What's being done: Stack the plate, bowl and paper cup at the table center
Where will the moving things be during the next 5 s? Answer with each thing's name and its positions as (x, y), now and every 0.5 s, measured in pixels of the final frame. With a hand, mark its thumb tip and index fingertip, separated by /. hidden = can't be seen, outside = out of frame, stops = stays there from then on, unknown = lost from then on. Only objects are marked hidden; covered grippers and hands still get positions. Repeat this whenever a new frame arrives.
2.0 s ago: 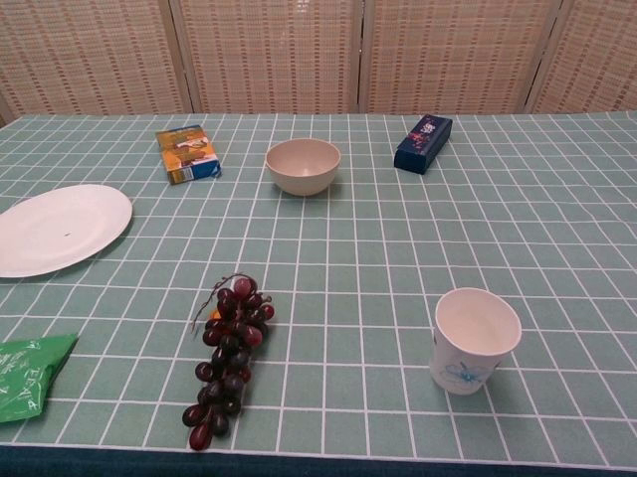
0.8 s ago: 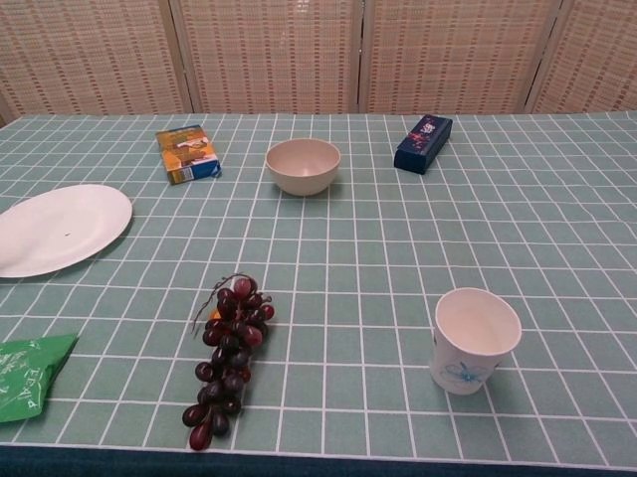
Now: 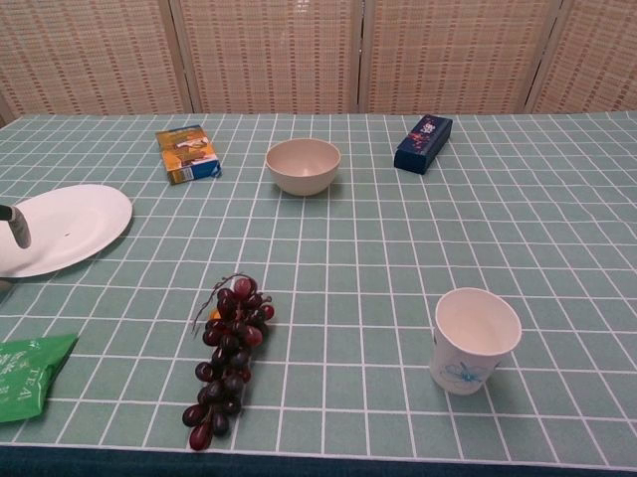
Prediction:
white plate: (55, 231) (55, 231) (58, 223) (63, 204) (69, 173) (115, 135) (215, 153) (251, 191) (258, 202) (253, 221) (248, 239)
left robot hand: (12, 285)/(26, 245) (17, 283)/(29, 245) (26, 269)/(32, 244) (31, 234)/(35, 226) (33, 174)/(35, 167) (64, 129)/(64, 119) (154, 145)/(158, 137) (199, 180)/(203, 174) (209, 195)/(215, 183) (201, 228)/(223, 182) (167, 232)/(208, 145)

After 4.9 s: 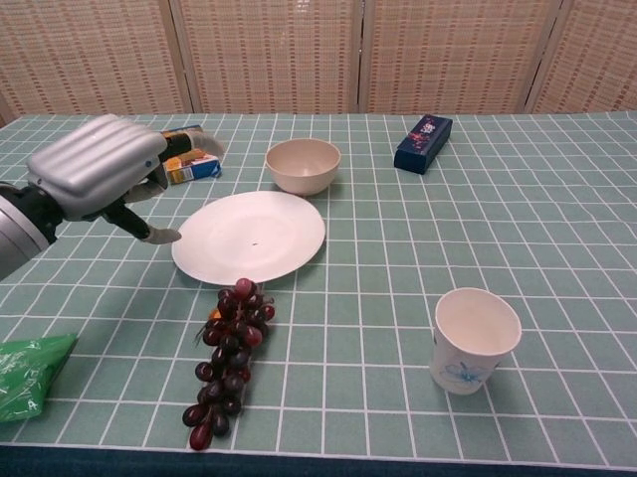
beige bowl: (303, 166) (303, 166) (303, 166) (303, 166) (303, 166) (303, 166) (303, 166) (303, 166) (303, 166) (307, 169) (318, 164)
left robot hand: (179, 236)/(222, 154) (119, 217)/(153, 107) outside outside outside outside outside outside outside outside outside
right robot hand: outside outside outside outside (581, 143)/(521, 101) (430, 147)/(392, 123) (373, 169)/(347, 151) (339, 179)/(322, 164) (331, 185)/(318, 171) (328, 182)/(326, 174) (335, 176)/(334, 168)

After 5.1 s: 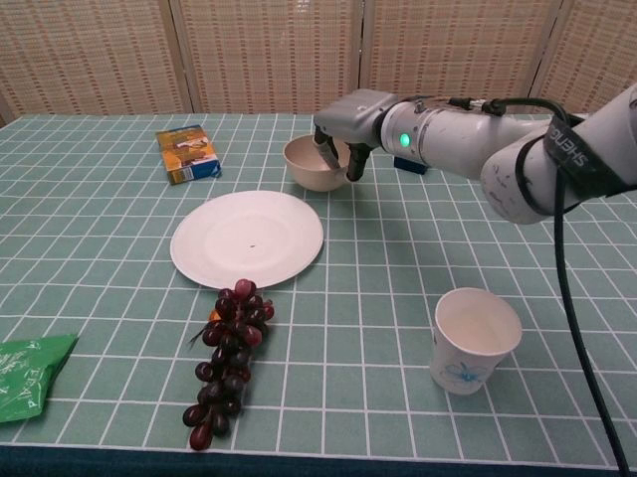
beige bowl: (320, 162) (306, 137) (271, 185) (249, 214) (253, 219) stops
white floral paper cup: (474, 339) (474, 339) (474, 339) (474, 339) (474, 339) (474, 339) (474, 339) (474, 339) (474, 339) (478, 341) (419, 279)
right robot hand: (337, 175)/(335, 167) (331, 153)/(328, 145) (299, 198)/(296, 191) (279, 228)/(261, 210) (314, 227)/(227, 162) (414, 180)/(311, 88) (530, 262)/(393, 148) (560, 358)/(398, 261) (543, 387)/(390, 296) (506, 367)/(431, 328) (439, 299)/(385, 268)

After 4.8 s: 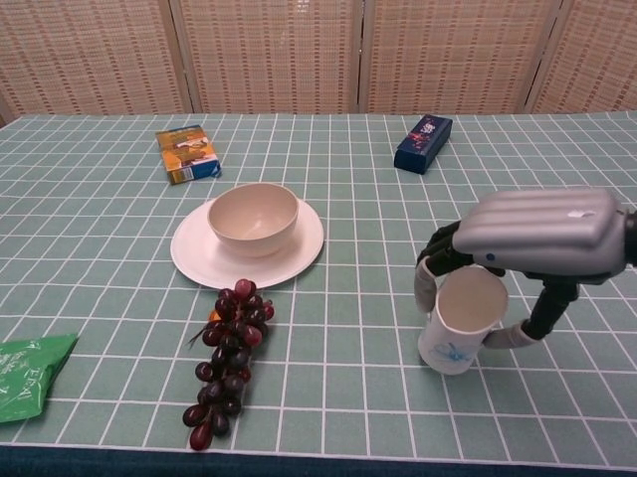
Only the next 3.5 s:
white floral paper cup: (462, 319) (356, 220) (281, 189) (252, 192) (250, 201) (253, 208) stops
right robot hand: (485, 341)/(426, 309) (371, 237)/(323, 206) (291, 202)/(256, 167) (262, 205)/(229, 168) (284, 182)/(237, 132) (350, 143)/(289, 76) (549, 78)/(500, 15) outside

